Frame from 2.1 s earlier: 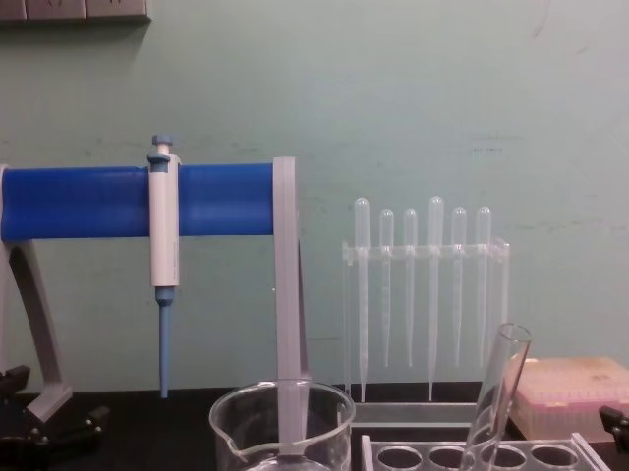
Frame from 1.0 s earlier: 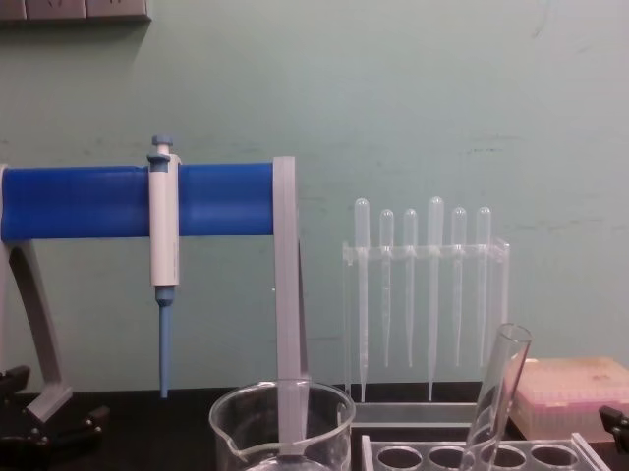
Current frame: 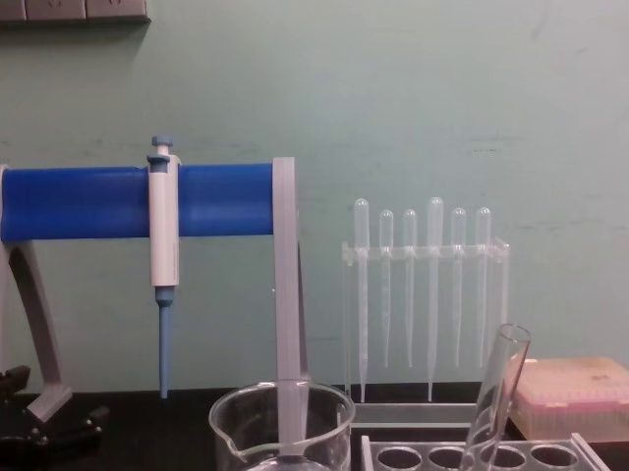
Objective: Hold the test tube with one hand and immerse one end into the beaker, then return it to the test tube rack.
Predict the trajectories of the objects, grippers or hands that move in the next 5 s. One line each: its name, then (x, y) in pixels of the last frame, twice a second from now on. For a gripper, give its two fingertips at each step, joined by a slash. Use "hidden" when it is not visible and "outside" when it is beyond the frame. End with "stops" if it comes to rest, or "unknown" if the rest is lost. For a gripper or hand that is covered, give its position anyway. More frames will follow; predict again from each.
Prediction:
glass test tube with liquid: (486, 434) (486, 434) (486, 434) (486, 434) (486, 434) (486, 434) (489, 430) (491, 410) (491, 329) (491, 263) (494, 246)
robot's right gripper: outside outside/(608, 403) (536, 436)/(541, 369) (479, 417)/(487, 359) (464, 420)/(473, 362) (464, 406)/(471, 370) (471, 393)/(474, 379) (477, 375)/(479, 361) (478, 242)/(478, 232) (472, 188)/(470, 180) (474, 185)/(471, 177)

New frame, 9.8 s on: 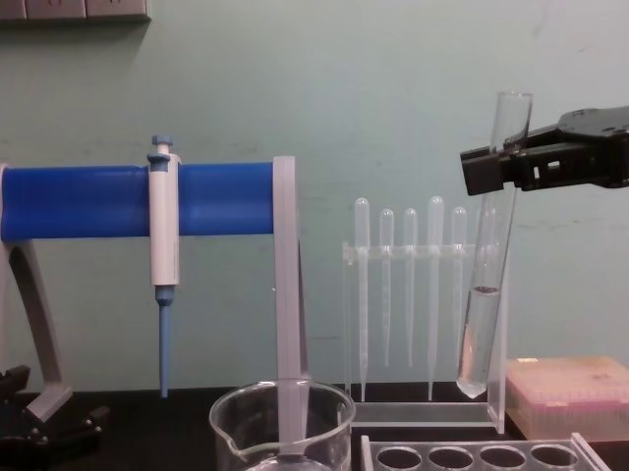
glass test tube with liquid: (493, 243) (493, 243) (430, 273) (366, 304) (302, 334) (298, 373) (295, 412) stops
robot's right gripper: (473, 181)/(471, 173) (473, 181)/(471, 173) (383, 124)/(383, 118) (296, 180)/(298, 173) (275, 273)/(277, 262) (264, 348)/(267, 332) (267, 376)/(270, 359) stops

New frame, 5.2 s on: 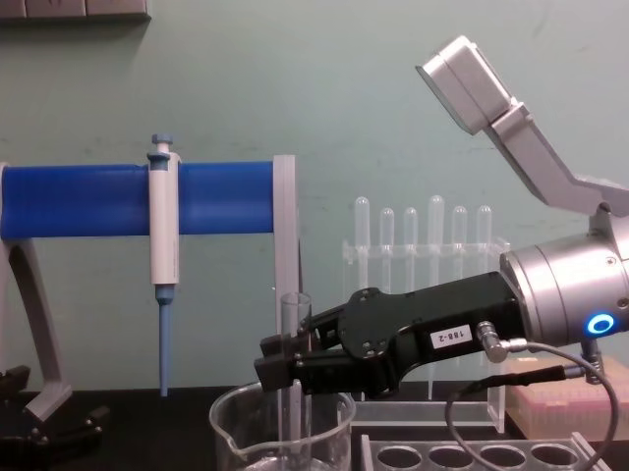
glass test tube with liquid: (296, 412) (296, 412) (296, 412) (296, 412) (296, 412) (296, 412) (296, 412) (295, 405) (299, 362) (330, 292) (395, 238)
robot's right gripper: (267, 375)/(270, 359) (267, 375)/(270, 359) (267, 375)/(270, 359) (267, 375)/(270, 358) (267, 375)/(270, 358) (267, 375)/(270, 359) (267, 375)/(270, 358) (267, 375)/(270, 358) (272, 324)/(276, 308) (284, 193)/(288, 180) (348, 141)/(349, 128)

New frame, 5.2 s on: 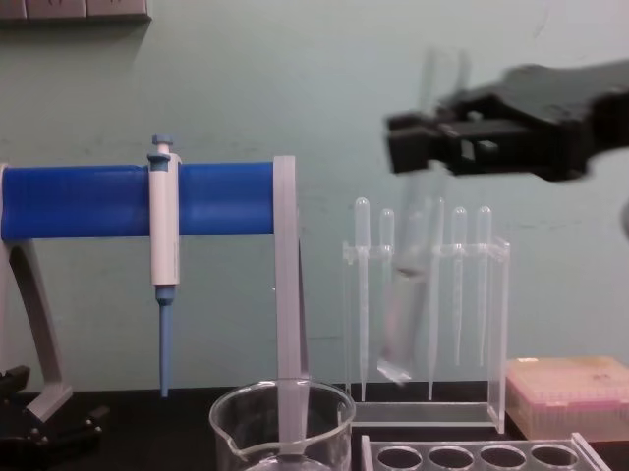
glass test tube with liquid: (421, 216) (445, 279) (469, 342) (488, 397) (488, 422) (484, 433) (478, 434) (472, 435) stops
robot's right gripper: (418, 169)/(418, 154) (487, 255)/(485, 238) (473, 314)/(472, 295) (468, 373)/(469, 352) (472, 401)/(472, 379) (469, 408)/(470, 374) (467, 429)/(470, 355) (464, 333)/(479, 263) (519, 237)/(587, 205) (551, 313)/outside (550, 317)/outside

